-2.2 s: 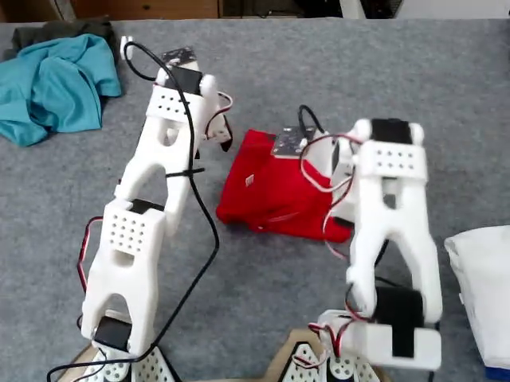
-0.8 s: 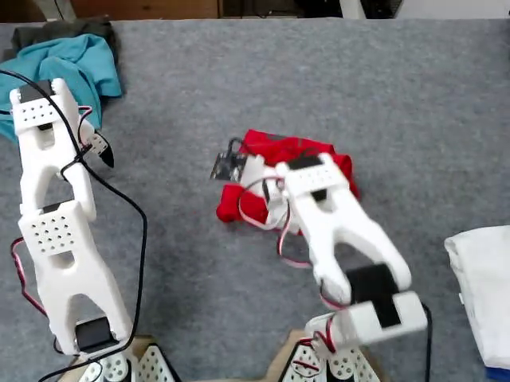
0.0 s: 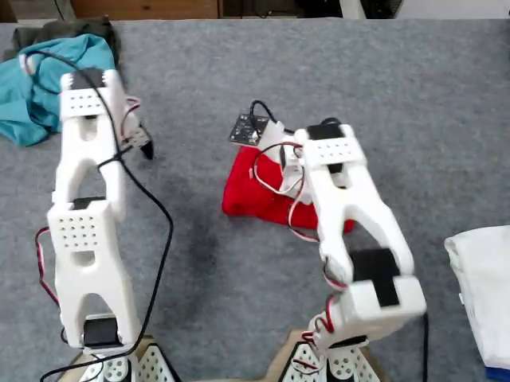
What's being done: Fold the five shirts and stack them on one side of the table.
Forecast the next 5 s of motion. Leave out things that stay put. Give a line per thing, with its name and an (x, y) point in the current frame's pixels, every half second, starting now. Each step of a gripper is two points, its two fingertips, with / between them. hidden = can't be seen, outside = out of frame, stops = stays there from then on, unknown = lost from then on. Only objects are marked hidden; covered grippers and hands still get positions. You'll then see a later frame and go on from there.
left gripper: (150, 159)/(117, 166) (183, 154)/(149, 159) (176, 179)/(146, 187) (171, 194)/(142, 202) (166, 193)/(138, 202) stops
right gripper: (304, 201)/(312, 182) (325, 178)/(337, 160) (305, 155)/(322, 139) (275, 155)/(295, 140) (271, 153)/(300, 141) (284, 152)/(315, 145) (273, 146)/(308, 145) (261, 147)/(298, 154) (262, 149)/(296, 156) (263, 150)/(293, 157) (284, 155)/(298, 162)

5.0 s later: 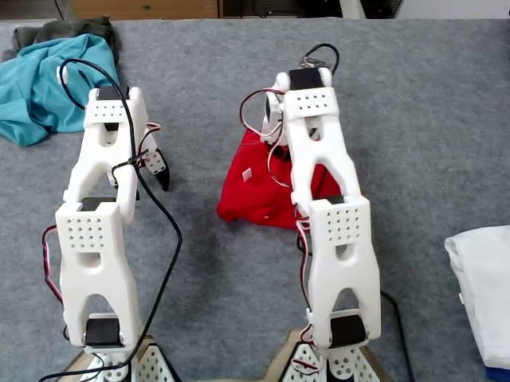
right gripper: (284, 155)/(298, 162) (291, 160)/(306, 166) (306, 177)/(321, 181) (325, 195)/(344, 200) (323, 183)/(349, 193) (304, 168)/(331, 181) (286, 154)/(313, 170) (280, 151)/(305, 166) (281, 155)/(302, 166) (285, 158)/(299, 163) (284, 150)/(303, 162)

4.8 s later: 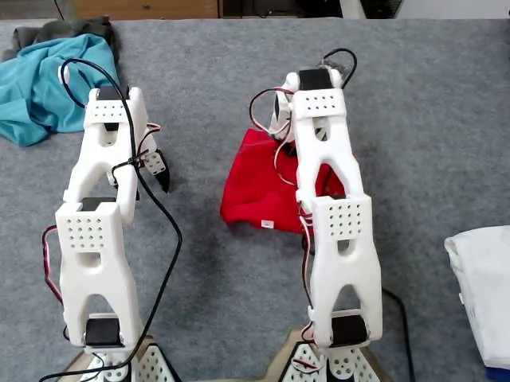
right gripper: (290, 153)/(304, 160) (275, 146)/(302, 164) (276, 158)/(292, 164) (282, 159)/(296, 164) (294, 161)/(305, 164) (303, 173)/(313, 174) (308, 200)/(319, 202) (311, 219)/(327, 220) (310, 199)/(338, 208) (298, 205)/(332, 227) (293, 209)/(326, 236)

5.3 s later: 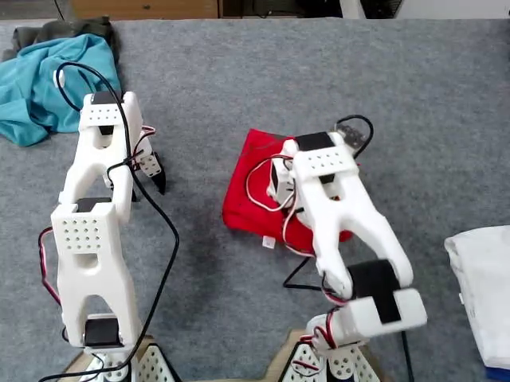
red shirt: (292, 192) (294, 188) (297, 185) (365, 185) (433, 185) (505, 201) (508, 231) (508, 257) (505, 279) (495, 292) (489, 297)
left gripper: (163, 194)/(135, 201) (163, 194)/(135, 201) (163, 194)/(135, 201) (162, 194)/(135, 201) (162, 194)/(134, 201) (162, 194)/(133, 201) (152, 182)/(122, 189) (145, 169)/(110, 176) (143, 164)/(106, 171) stops
right gripper: (290, 212)/(322, 241) (298, 211)/(320, 235) (305, 211)/(318, 228) (375, 209)/(386, 224) (446, 206)/(455, 219) outside outside outside outside outside outside

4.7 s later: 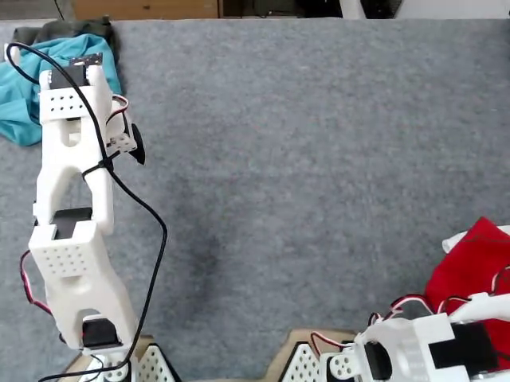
turquoise shirt: (51, 89) (51, 89) (51, 89) (51, 89) (51, 89) (51, 89) (51, 89) (51, 89) (52, 89) (54, 89) (92, 102)
left gripper: (143, 164)/(106, 171) (143, 164)/(106, 171) (136, 150)/(101, 158) (121, 163)/(86, 173) (106, 171)/(69, 184) (19, 163)/(5, 166) (17, 124)/(0, 140) (37, 136)/(15, 146) (46, 133)/(29, 140) (49, 121)/(44, 124) (136, 106)/(131, 110)
right gripper: outside outside (428, 219)/(457, 238) (331, 219)/(362, 221) (278, 216)/(310, 209) (288, 219)/(319, 211) (279, 191)/(312, 183) (283, 183)/(316, 176) (294, 179)/(327, 174) (311, 177)/(344, 175) (360, 190)/(395, 196)

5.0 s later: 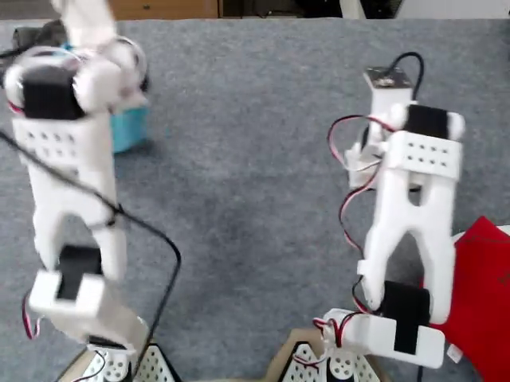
turquoise shirt: (92, 102) (168, 147) (186, 171) (197, 185) (198, 185) (198, 185) (198, 185) (198, 185) (200, 185) (217, 181) (237, 175)
left gripper: (136, 106)/(131, 110) (246, 202)/(241, 205) (277, 246)/(269, 249) (266, 226)/(247, 230) (193, 177)/(162, 183) (96, 195)/(65, 206) (46, 202)/(15, 217) (57, 197)/(27, 214) (57, 197)/(27, 214) (70, 197)/(39, 213) (89, 198)/(57, 213)
right gripper: (360, 190)/(395, 196) (437, 219)/(466, 235) (434, 240)/(464, 258) (427, 235)/(457, 251) (383, 217)/(413, 226) (292, 196)/(321, 194) (222, 164)/(252, 157) (197, 145)/(224, 140) (202, 159)/(218, 155) (236, 142)/(244, 141) (269, 118)/(277, 119)

